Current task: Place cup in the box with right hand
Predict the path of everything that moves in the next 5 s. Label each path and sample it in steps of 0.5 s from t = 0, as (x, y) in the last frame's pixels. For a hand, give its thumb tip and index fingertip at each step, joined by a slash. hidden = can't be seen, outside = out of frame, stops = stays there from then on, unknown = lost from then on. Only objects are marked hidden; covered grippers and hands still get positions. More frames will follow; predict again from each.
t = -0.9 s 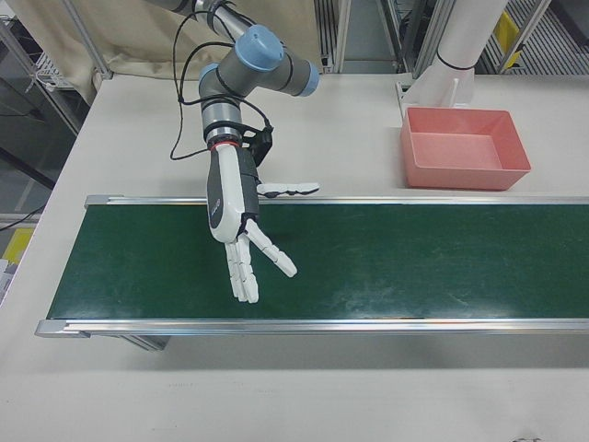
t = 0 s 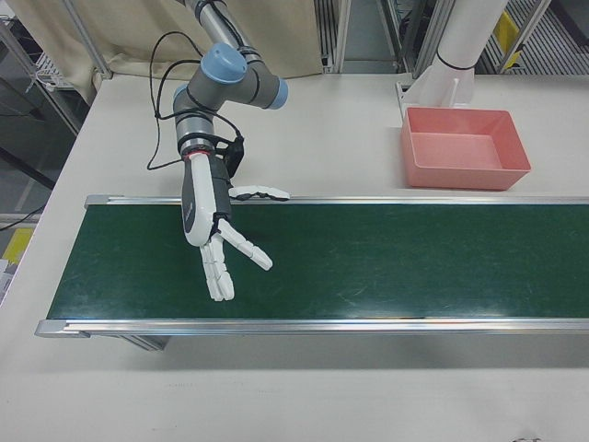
blue plastic cup: hidden hidden hidden hidden hidden (587, 257) (562, 254) (521, 250) (464, 248) (404, 248) (357, 244)
white five-fingered robot hand: (288, 196)/(270, 267) (284, 203)/(262, 276) (279, 209)/(254, 286) (274, 215)/(246, 295) (294, 220)/(272, 296) (310, 223)/(294, 296) (320, 220)/(308, 292) (329, 215)/(320, 286) (332, 212)/(326, 280) (335, 211)/(330, 277) (337, 210)/(333, 273)

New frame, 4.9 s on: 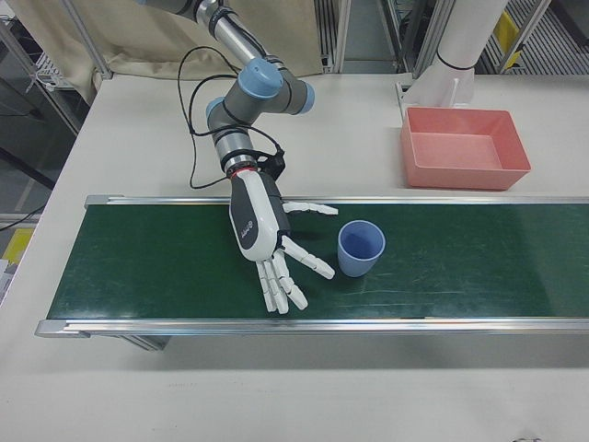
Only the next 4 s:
blue plastic cup: (361, 248) (343, 233) (325, 219) (364, 177) (449, 117) (466, 105) (472, 105) (436, 142) hidden
white five-fingered robot hand: (337, 212)/(332, 275) (338, 202)/(333, 264) (338, 192)/(334, 252) (382, 152)/(389, 207) (458, 90)/(482, 137) (475, 74)/(503, 115) (490, 63)/(521, 97) (487, 75)/(515, 108) (465, 99)/(490, 139)

